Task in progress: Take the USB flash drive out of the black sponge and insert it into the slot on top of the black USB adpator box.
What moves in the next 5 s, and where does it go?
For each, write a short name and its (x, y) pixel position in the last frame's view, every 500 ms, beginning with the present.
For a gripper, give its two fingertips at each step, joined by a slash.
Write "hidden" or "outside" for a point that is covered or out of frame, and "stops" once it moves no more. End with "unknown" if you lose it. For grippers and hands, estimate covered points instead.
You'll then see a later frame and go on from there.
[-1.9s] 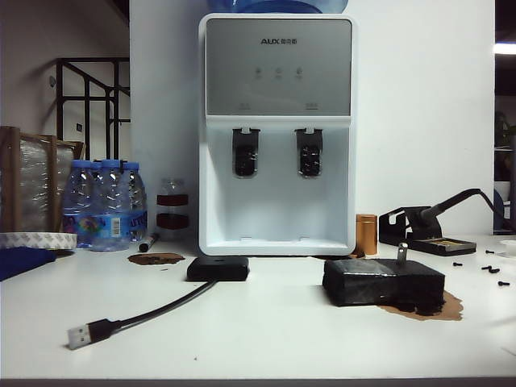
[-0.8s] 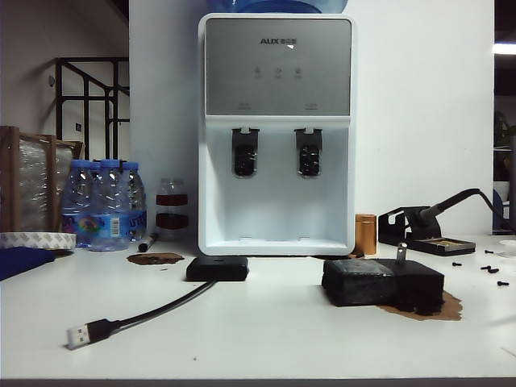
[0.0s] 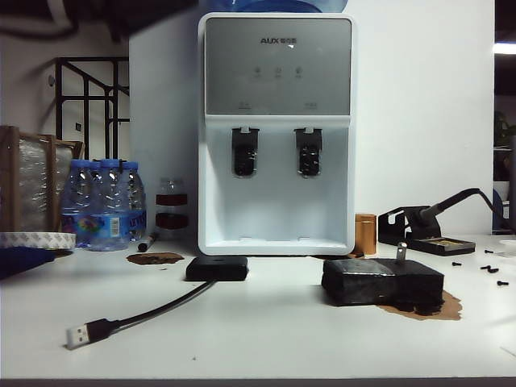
silver USB flash drive: (401, 257) (401, 257) (401, 257) hidden hidden hidden hidden (402, 202) (405, 135) (366, 89) (306, 37)
robot's left gripper: outside (246, 124)/(246, 124) (311, 204)/(311, 204) (328, 245)/(328, 245) (360, 251)/(360, 251) (365, 269)/(365, 269) (364, 271)/(364, 271) (364, 271)/(364, 271) (347, 197)/(347, 197) (257, 124)/(257, 124) (133, 151)/(133, 151)
robot's right gripper: outside (376, 85)/(415, 92) (376, 183)/(413, 186) (388, 213)/(424, 215) (369, 247)/(402, 249) (382, 257)/(405, 258) (391, 255)/(396, 255) (396, 194)/(401, 194) (401, 136)/(406, 137) (356, 73)/(360, 75) (292, 21)/(293, 26)

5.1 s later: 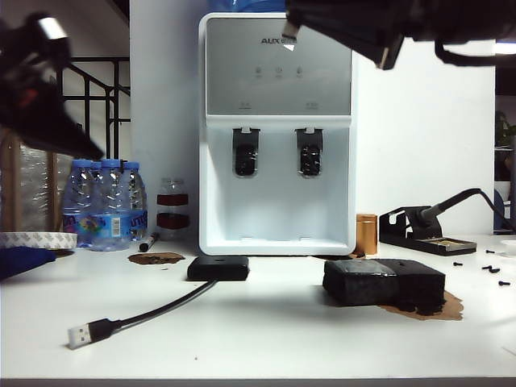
silver USB flash drive: (293, 25) (293, 2) (291, 4) hidden (225, 88) (222, 177) (221, 199) (218, 222) (217, 234) (219, 240) (221, 245)
robot's left gripper: (105, 157)/(105, 157) (42, 141)/(42, 141) (20, 155)/(20, 155) (15, 158)/(15, 158) (19, 156)/(19, 156) (23, 154)/(23, 154) stops
robot's right gripper: (287, 1)/(287, 7) outside outside outside (217, 79)/(218, 80) (207, 173)/(208, 172) (212, 193)/(213, 192) (206, 217)/(207, 216) (207, 227)/(209, 225) (208, 243)/(209, 241) (212, 243)/(213, 241)

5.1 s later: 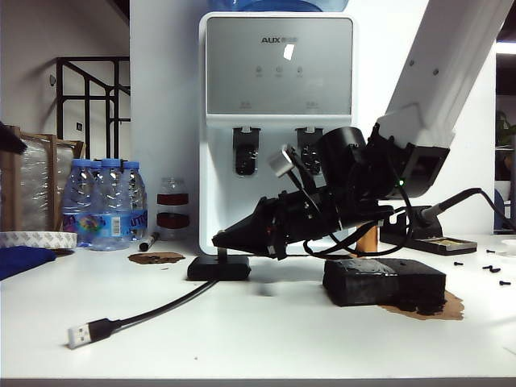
robot's left gripper: (26, 152)/(26, 152) (26, 152)/(26, 151) (30, 151)/(30, 151) (31, 151)/(31, 151) (31, 151)/(31, 151) (31, 151)/(31, 151) (31, 151)/(31, 151) (32, 151)/(32, 151) (31, 157)/(31, 157) stops
robot's right gripper: (211, 242)/(212, 241) (208, 243)/(209, 241) (210, 242)/(211, 241) (207, 243)/(208, 242) (212, 246)/(213, 245) (212, 246)/(213, 244) (212, 247)/(213, 245) (214, 257)/(214, 255) (213, 271)/(213, 270) (213, 276)/(213, 275) (215, 279)/(215, 277)

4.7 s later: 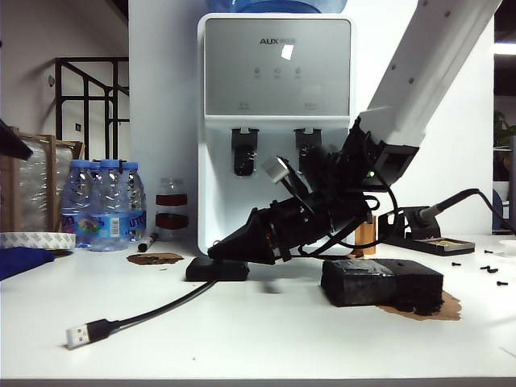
robot's left gripper: (32, 157)/(32, 157) (37, 152)/(37, 152) (59, 105)/(59, 105) (67, 31)/(67, 31) outside outside outside outside outside outside outside
robot's right gripper: (213, 276)/(213, 275) (214, 278)/(215, 276) (215, 276)/(219, 266) (220, 269)/(226, 259) (240, 239)/(250, 228) (281, 163)/(305, 159) (384, 116)/(387, 116) outside outside outside outside

